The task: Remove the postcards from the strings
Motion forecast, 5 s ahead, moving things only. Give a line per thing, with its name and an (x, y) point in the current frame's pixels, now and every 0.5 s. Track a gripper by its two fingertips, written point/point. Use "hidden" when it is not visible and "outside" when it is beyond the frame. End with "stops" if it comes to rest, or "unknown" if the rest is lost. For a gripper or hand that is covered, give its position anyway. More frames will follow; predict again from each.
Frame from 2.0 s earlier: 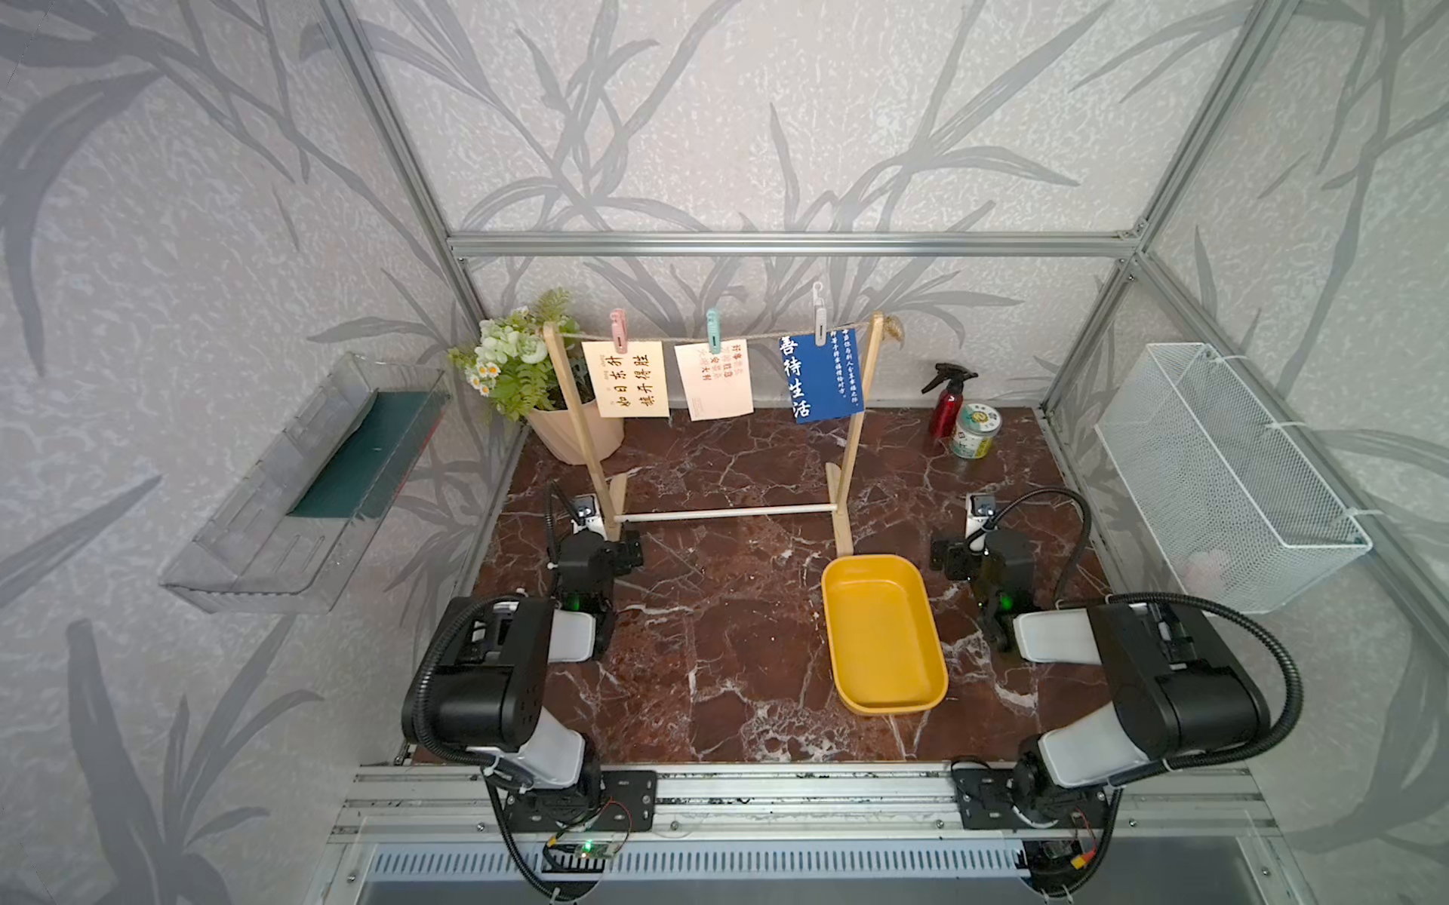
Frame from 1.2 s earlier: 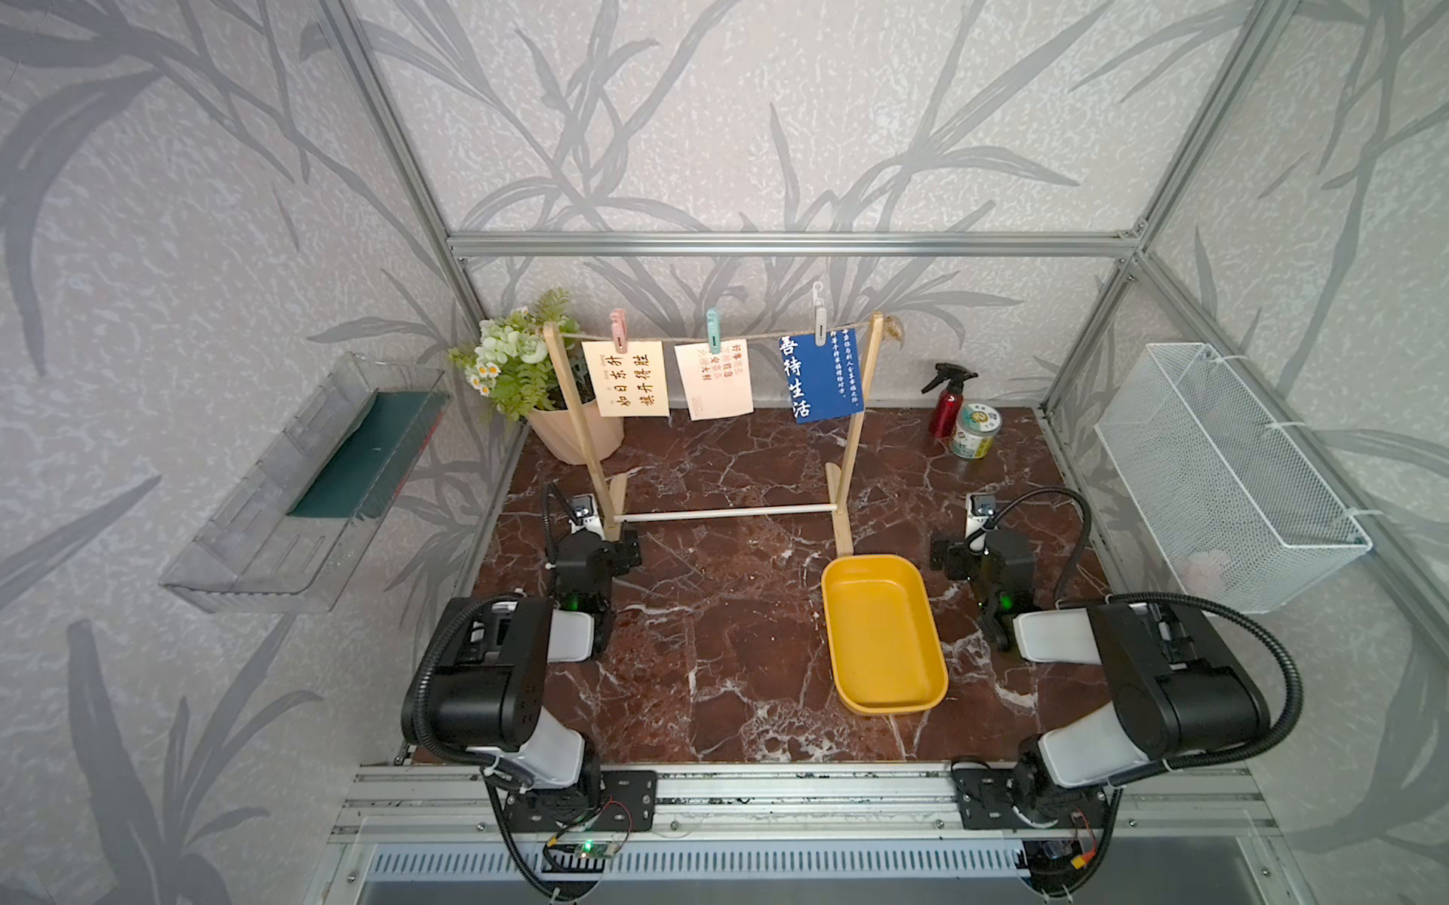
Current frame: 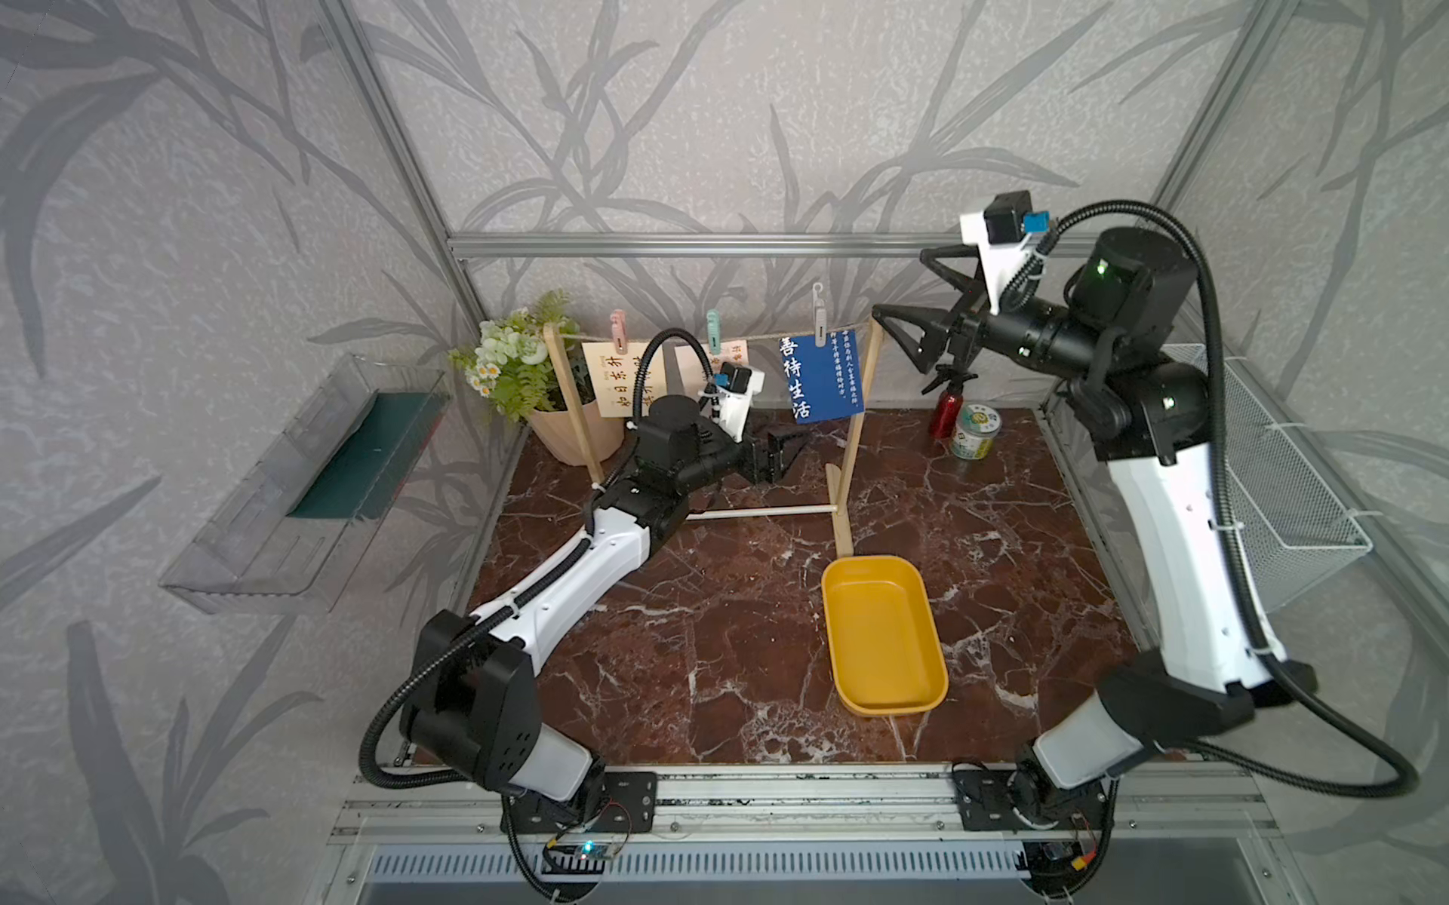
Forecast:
blue postcard: (822, 376) (822, 376) (822, 376) (817, 373) (808, 371) (797, 376) (787, 382) (782, 385) stops
grey clothespin: (820, 312) (820, 312) (820, 312) (813, 310) (806, 310) (787, 313) (776, 323) stops
wooden rack with string: (722, 446) (722, 446) (722, 446) (720, 443) (713, 446) (695, 452) (688, 455) stops
robot's left gripper: (776, 414)/(809, 434) (793, 409)/(821, 426) (800, 408)/(812, 415) (796, 408)/(800, 410) (792, 407)/(795, 408) (785, 412)/(788, 413) (772, 419)/(773, 419) stops
robot's right gripper: (875, 310)/(919, 258) (807, 310)/(840, 275) (806, 301)/(841, 266) (799, 317)/(829, 283) (798, 316)/(818, 291) (778, 323)/(793, 302) (775, 326)/(799, 297) (780, 311)/(820, 283) (799, 323)/(830, 294) (797, 344)/(813, 321) (789, 355)/(803, 333)

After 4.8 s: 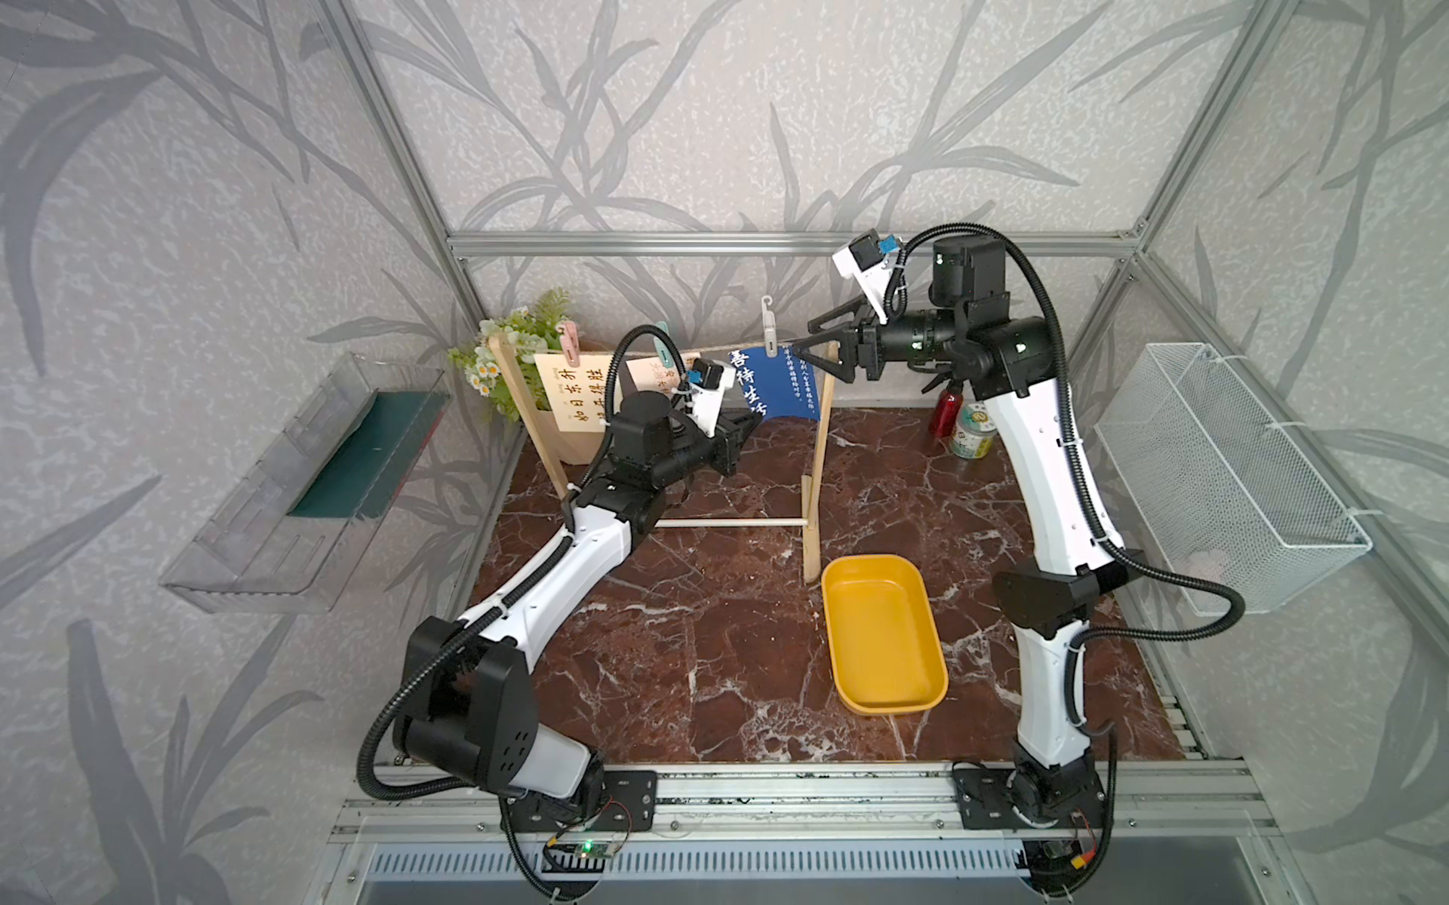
robot's left gripper: (761, 417)/(762, 417) (761, 423)/(761, 423) (763, 428)/(763, 428) (763, 428)/(764, 429) (761, 431)/(762, 432) (737, 427)/(755, 439) (716, 406)/(736, 422) (732, 297)/(760, 330) (748, 316)/(774, 352) stops
robot's right gripper: (792, 351)/(806, 330) (781, 362)/(800, 329) (771, 363)/(783, 309) (756, 368)/(765, 316) (750, 352)/(774, 296) (798, 344)/(831, 298) (857, 371)/(887, 344) (830, 429)/(851, 391) (812, 422)/(823, 384) (820, 408)/(827, 377) (818, 406)/(824, 379)

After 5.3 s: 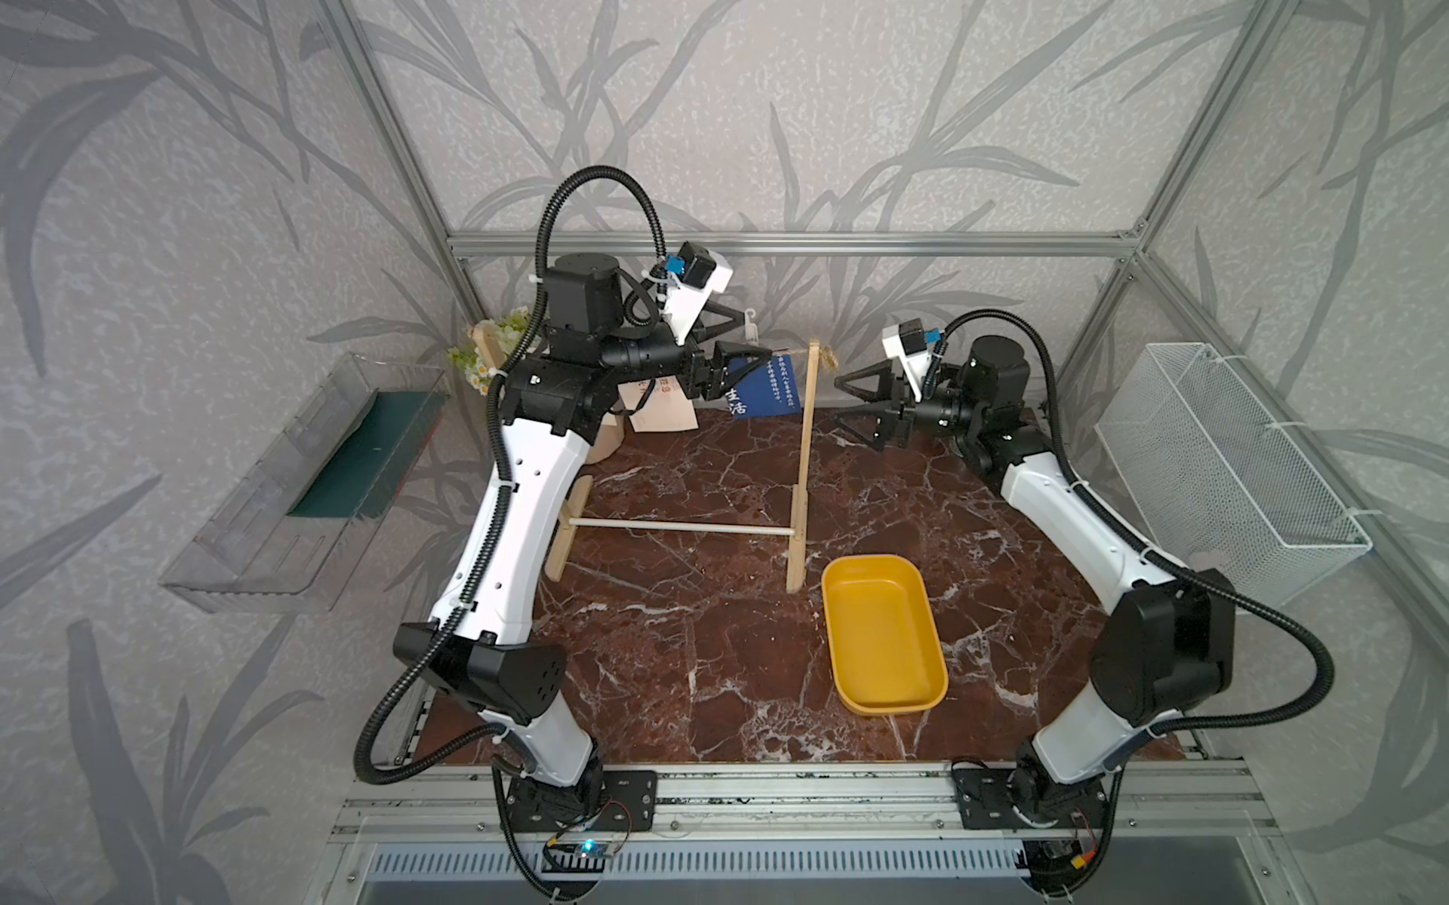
grey clothespin: (752, 339) (749, 339) (749, 337) (749, 337) (749, 337) (753, 337) (765, 333) stops
robot's right gripper: (830, 416)/(835, 384) (829, 436)/(834, 398) (818, 478)/(822, 423) (783, 501)/(796, 451) (705, 526)/(731, 495) (717, 464)/(754, 442) (725, 431)/(765, 413) (731, 432)/(766, 416) (737, 433)/(769, 416) stops

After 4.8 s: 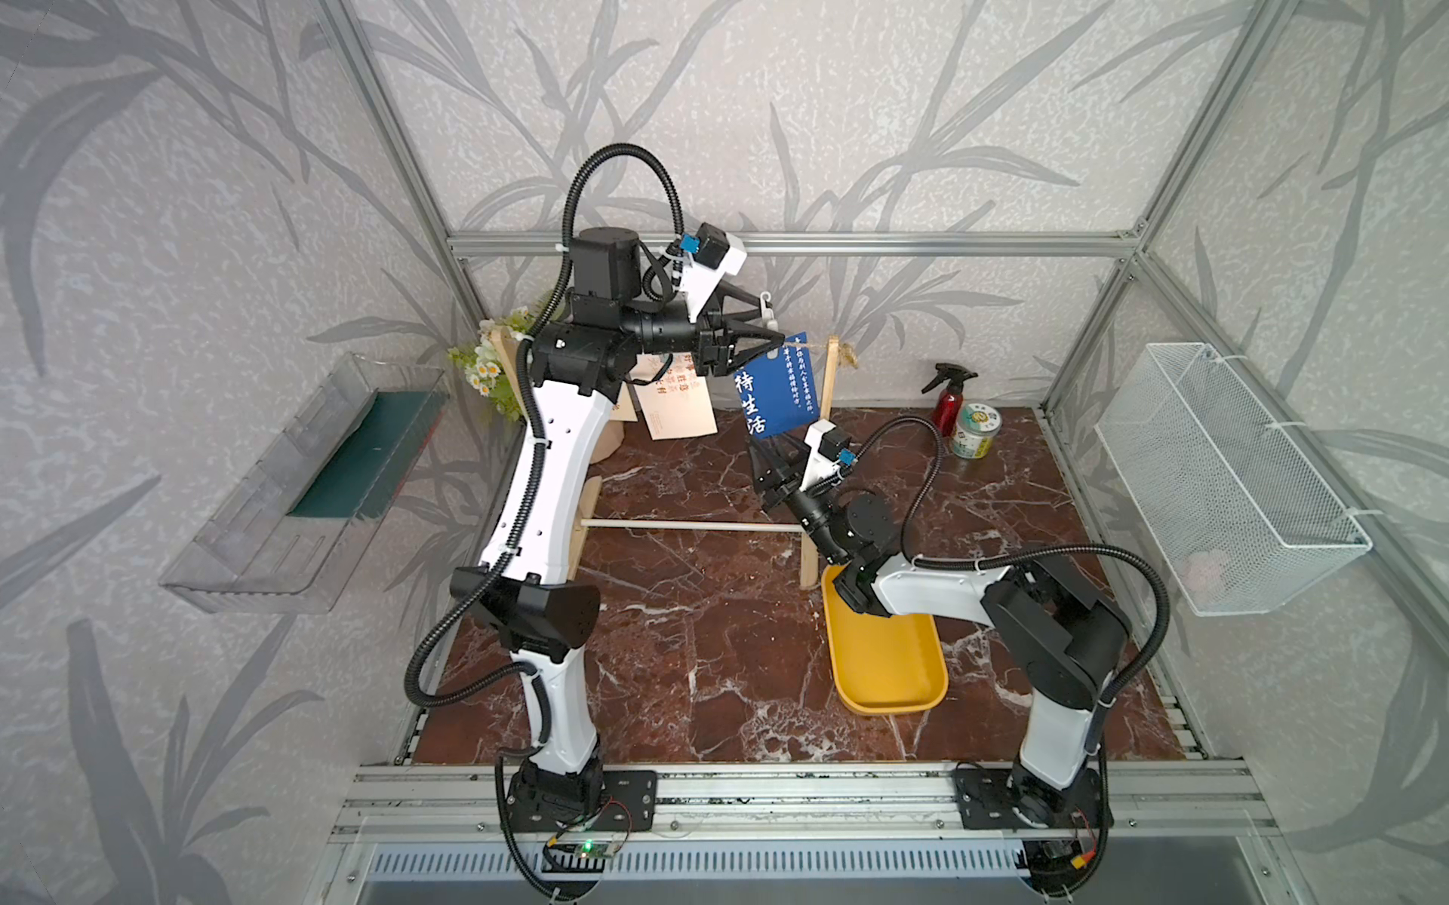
blue postcard: (777, 387) (775, 387) (774, 387) (774, 387) (774, 387) (772, 395) (762, 474) (757, 503) stops
grey clothespin: (770, 324) (771, 324) (772, 321) (774, 324) (777, 326) (777, 326) (777, 326) (777, 322) (779, 308) (787, 444) (862, 596)
robot's left gripper: (773, 309)/(784, 340) (774, 312)/(783, 336) (775, 316)/(784, 340) (778, 320)/(783, 333) (780, 322)/(784, 332) (781, 322)/(784, 331) (781, 321)/(784, 330) (780, 321)/(784, 330) (780, 298)/(784, 307) (792, 439)/(797, 449) (861, 600)/(867, 607)
robot's right gripper: (748, 436)/(768, 426) (752, 434)/(764, 428) (752, 434)/(761, 430) (751, 435)/(760, 430) (751, 434)/(760, 430) (749, 440)/(757, 435) (742, 468)/(748, 464) (740, 542)/(746, 536) (763, 541)/(770, 534) (819, 520)/(830, 512) (914, 537)/(933, 534)

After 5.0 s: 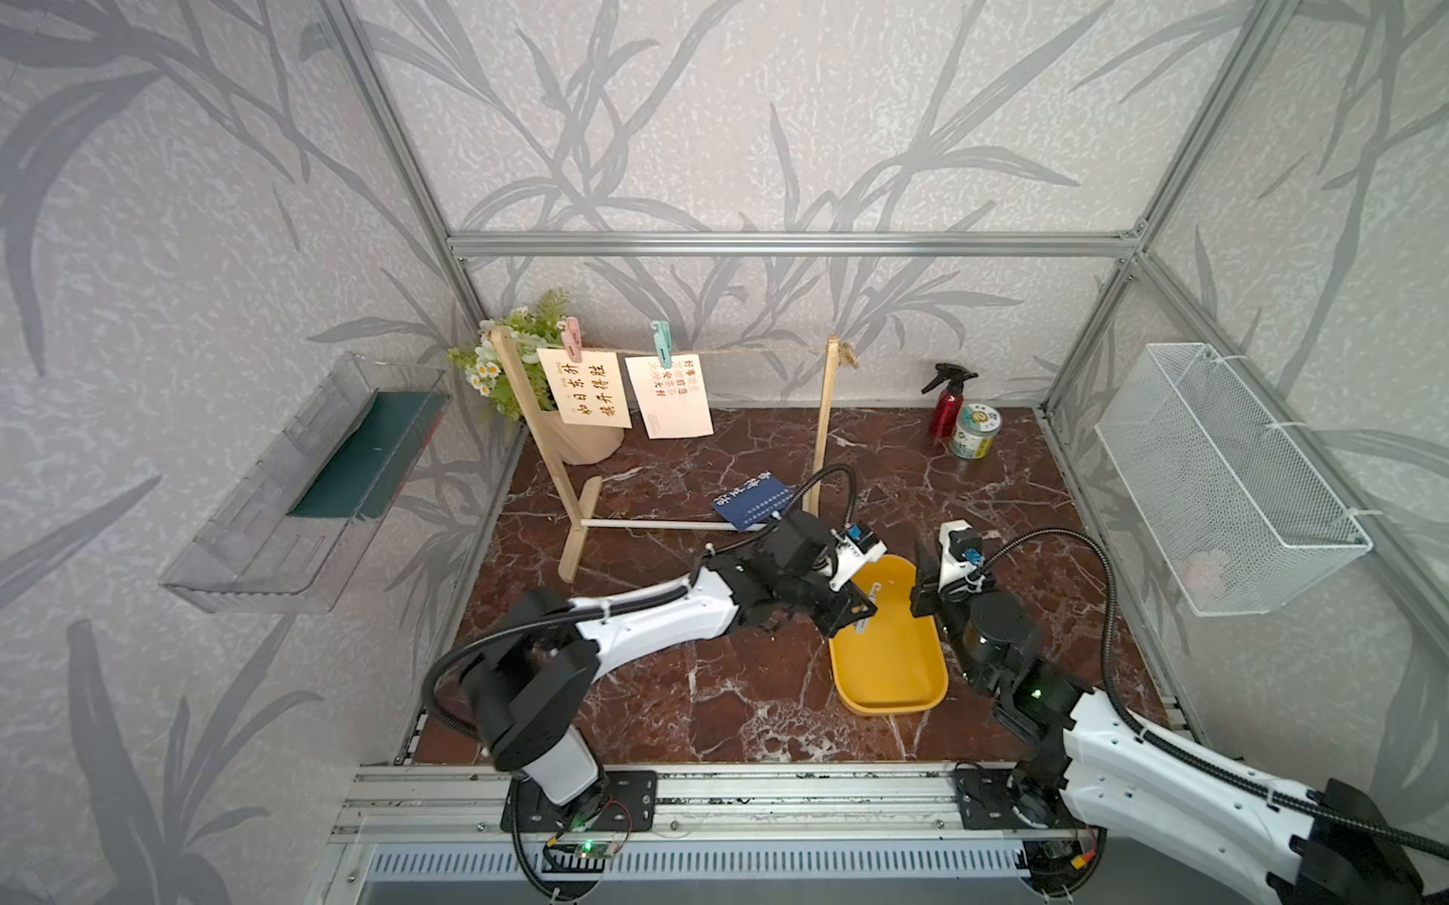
grey clothespin: (867, 606) (888, 638) stops
robot's left gripper: (868, 604)/(874, 611) (885, 596)/(919, 636) (746, 531)/(788, 564) (720, 511)/(759, 545) (728, 516)/(755, 543) (738, 531)/(750, 544) (750, 550)/(751, 551) (728, 528)/(759, 557) (729, 525)/(753, 550) (745, 544)/(748, 546) (720, 499)/(758, 522)
robot's right gripper: (916, 539)/(935, 536) (946, 547)/(971, 545) (929, 554)/(957, 547) (926, 552)/(956, 544) (931, 550)/(962, 541) stops

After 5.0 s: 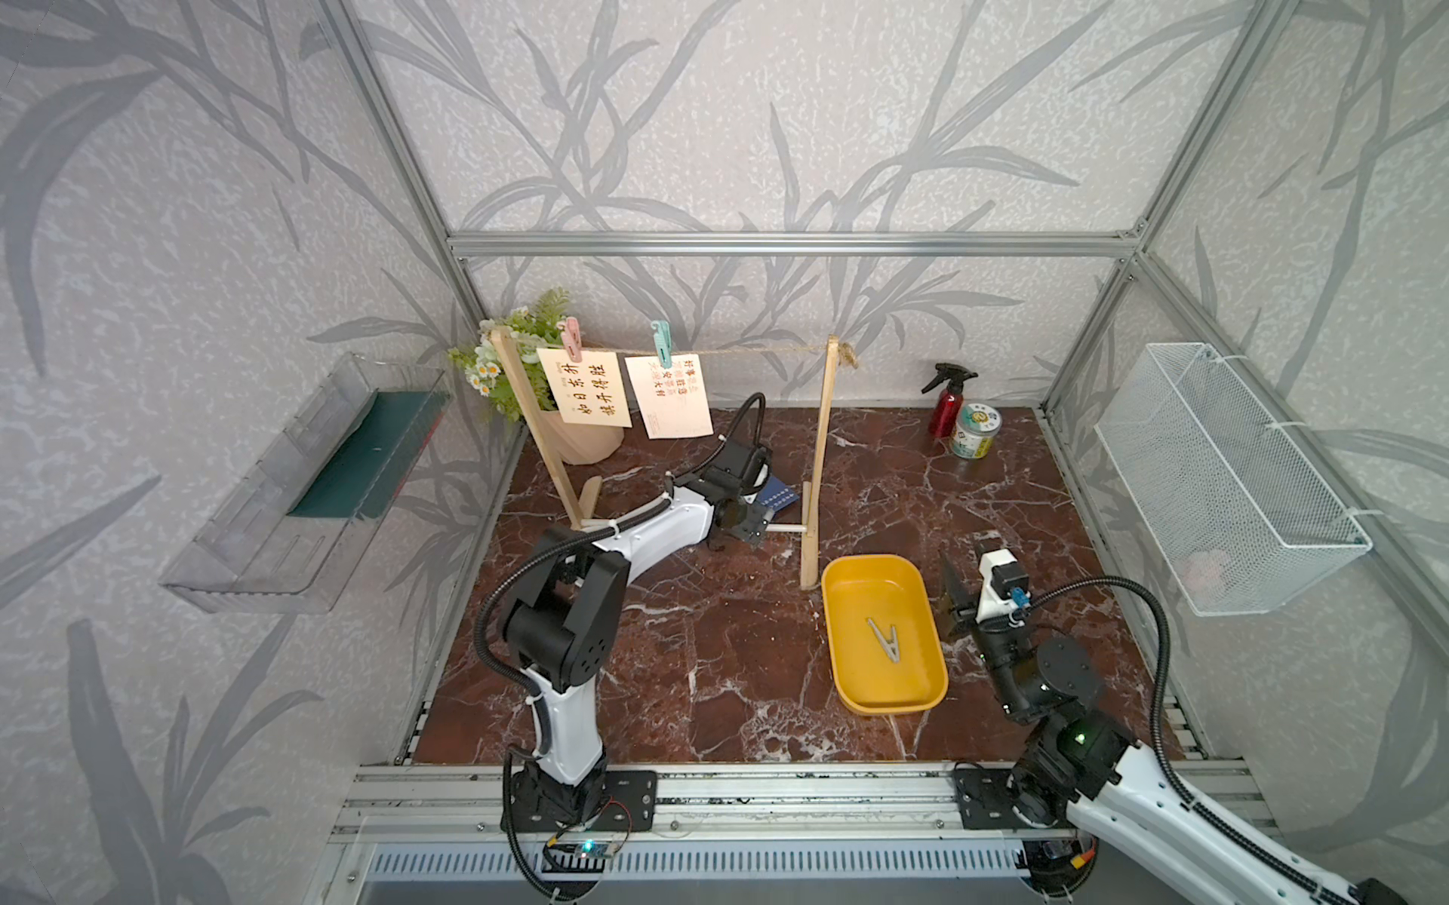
robot's left gripper: (720, 499)/(758, 522) (744, 483)/(785, 510) (750, 489)/(789, 518) (750, 484)/(785, 515) (761, 498)/(762, 499) (751, 493)/(751, 494) (733, 463)/(751, 473) (741, 461)/(758, 466) (736, 496)/(749, 500) (744, 457)/(759, 460) (753, 442)/(774, 446)
robot's right gripper: (938, 552)/(972, 543) (943, 552)/(977, 544) (943, 553)/(977, 546) (950, 555)/(985, 549) (968, 557)/(1004, 553) (966, 560)/(1002, 555) (924, 556)/(958, 543) (926, 555)/(960, 541) stops

